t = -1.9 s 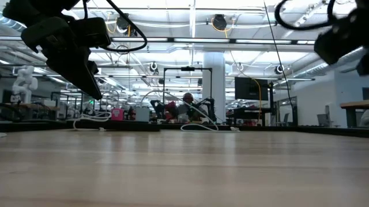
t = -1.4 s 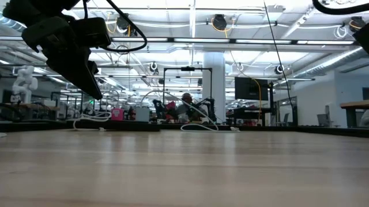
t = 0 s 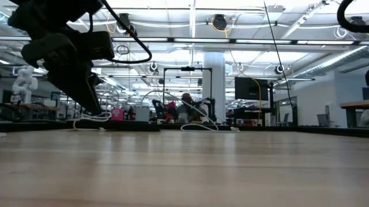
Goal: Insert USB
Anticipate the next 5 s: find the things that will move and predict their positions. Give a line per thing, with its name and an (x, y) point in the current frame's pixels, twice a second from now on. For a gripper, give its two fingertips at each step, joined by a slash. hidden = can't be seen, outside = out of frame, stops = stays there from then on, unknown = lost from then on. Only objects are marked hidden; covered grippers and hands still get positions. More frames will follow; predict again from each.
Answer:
black USB wall charger: hidden hidden hidden (220, 87) (208, 57) (197, 27) (174, 41) (149, 67) (160, 59) (163, 55) (160, 51)
black and gray power strip: hidden hidden hidden hidden hidden (69, 137) (52, 134) (30, 131) (28, 132) (29, 127) (29, 125)
robot's left gripper: (98, 114)/(95, 113) (92, 115)/(89, 113) outside outside outside outside (125, 125)/(125, 125) (151, 113)/(151, 113) (96, 85)/(96, 85) outside outside
robot's right gripper: outside outside (317, 120)/(306, 119) (202, 72)/(201, 78) (187, 15)/(187, 28) outside/(181, 10) (187, 30)/(193, 41) (141, 55)/(152, 62) (153, 48)/(164, 53) (151, 42)/(163, 49) (149, 38)/(161, 46)

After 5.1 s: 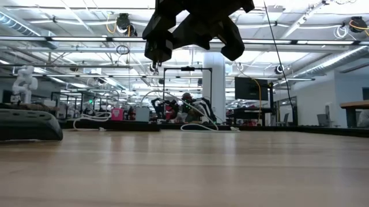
black USB wall charger: (159, 49) (159, 49) (159, 49) (159, 49) (158, 47) (157, 46) (157, 45) (155, 44) (153, 42) (150, 39) (101, 9)
black and gray power strip: (29, 125) (29, 131) (20, 136) (21, 136) (26, 133) (32, 130) (34, 126) (33, 124) (31, 127) (31, 134) (31, 135)
robot's right gripper: (148, 36)/(160, 44) (147, 36)/(159, 43) (148, 36)/(159, 43) (147, 36)/(159, 43) (147, 34)/(159, 41) (146, 32)/(158, 40) (146, 32)/(158, 39) (146, 32)/(158, 39) (141, 28)/(152, 36) (140, 28)/(152, 36) outside/(109, 10)

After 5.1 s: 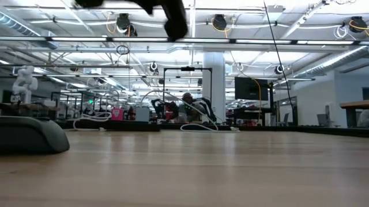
black USB wall charger: (89, 1) hidden hidden hidden hidden (54, 5) (176, 108) (202, 133) (213, 136) (197, 136) (174, 137)
robot's left gripper: outside outside outside outside outside outside (49, 16)/(49, 16) (47, 19)/(47, 18) (43, 20)/(42, 19) (40, 21)/(39, 20) (47, 21)/(46, 20)
robot's right gripper: outside outside outside outside outside outside (159, 110)/(166, 116) (167, 101)/(178, 119) (238, 92)/(218, 95) (230, 132)/(202, 123) (192, 123)/(188, 122)

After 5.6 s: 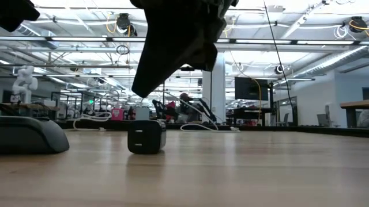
black USB wall charger: (146, 137) (148, 137) (150, 137) (150, 137) (132, 138) (116, 139) (107, 139) (98, 139) (90, 139) stops
robot's left gripper: (37, 16)/(37, 16) (35, 18)/(34, 17) (34, 19)/(33, 18) (24, 21)/(24, 20) (13, 25)/(12, 24) (47, 46)/(41, 40) (114, 76)/(88, 57) (137, 121)/(118, 120) (133, 129)/(111, 130) (112, 90)/(73, 98) (116, 101)/(73, 111)
robot's right gripper: (140, 90)/(141, 91) (151, 114)/(152, 114) (174, 129)/(175, 129) (194, 133)/(195, 130) (190, 132)/(183, 132) (211, 106)/(206, 113) (349, 84)/(314, 93) (353, 82)/(318, 90) (357, 81)/(320, 90) outside/(327, 88) outside/(330, 88)

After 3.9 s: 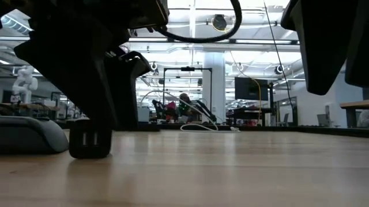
black USB wall charger: (91, 139) (90, 139) (90, 139) (91, 139) (120, 140) (104, 142) (100, 143) (108, 118) (116, 94) (128, 91) (147, 121)
robot's left gripper: (133, 130)/(113, 131) (113, 85)/(76, 89) (119, 96)/(77, 105) (115, 127)/(70, 139) (126, 119)/(107, 125) (97, 29)/(97, 29) (68, 103)/(41, 103) (62, 101)/(32, 101) (67, 85)/(37, 82) (104, 52)/(88, 47) (111, 73)/(90, 69)
robot's right gripper: (357, 81)/(320, 90) (368, 79)/(327, 89) outside/(330, 88) outside/(330, 87) outside/(330, 86) (268, 24)/(262, 56) (86, 54)/(135, 80) (77, 132)/(134, 138) (95, 129)/(121, 131) (128, 62)/(145, 70) (141, 70)/(143, 71)

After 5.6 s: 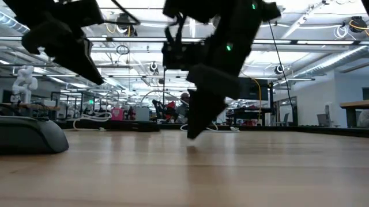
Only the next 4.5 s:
black USB wall charger: (151, 126) (151, 126) (151, 126) (151, 126) (152, 126) (152, 125) (156, 127) (162, 128) stops
robot's left gripper: (102, 81)/(102, 81) (140, 96)/(140, 96) (145, 125)/(145, 125) (150, 97)/(150, 97) (148, 111)/(148, 111) (141, 124)/(141, 124) (145, 127)/(145, 127) (155, 88)/(155, 87) (170, 106)/(165, 106) (170, 117)/(162, 119)
robot's right gripper: (190, 132)/(190, 132) (197, 124)/(197, 124) (194, 119)/(194, 119) (200, 90)/(200, 90) (194, 87)/(194, 87) (192, 88)/(192, 88) (200, 94)/(200, 94) (204, 97)/(204, 97) (230, 85)/(230, 85) (238, 80)/(238, 80)

